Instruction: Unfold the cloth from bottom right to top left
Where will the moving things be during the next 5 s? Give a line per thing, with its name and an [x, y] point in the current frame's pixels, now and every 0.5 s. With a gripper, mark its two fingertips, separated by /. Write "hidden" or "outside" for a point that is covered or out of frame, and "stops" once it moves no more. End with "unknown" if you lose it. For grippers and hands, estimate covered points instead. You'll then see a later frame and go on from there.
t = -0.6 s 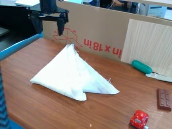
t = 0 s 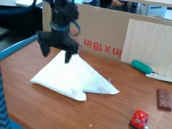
white cloth: [73, 76] [73, 76] [73, 76] [73, 76] [73, 76] [73, 76] [73, 76] [71, 74] [66, 70] [59, 66] [53, 68]
black robot gripper: [45, 57]/[66, 63] [49, 69]/[68, 79] [52, 81]/[69, 94] [55, 90]/[71, 105] [60, 93]/[73, 107] [62, 87]/[73, 97] [57, 74]/[64, 80] [51, 57]/[55, 59] [36, 42]/[40, 43] [16, 37]/[20, 38] outside

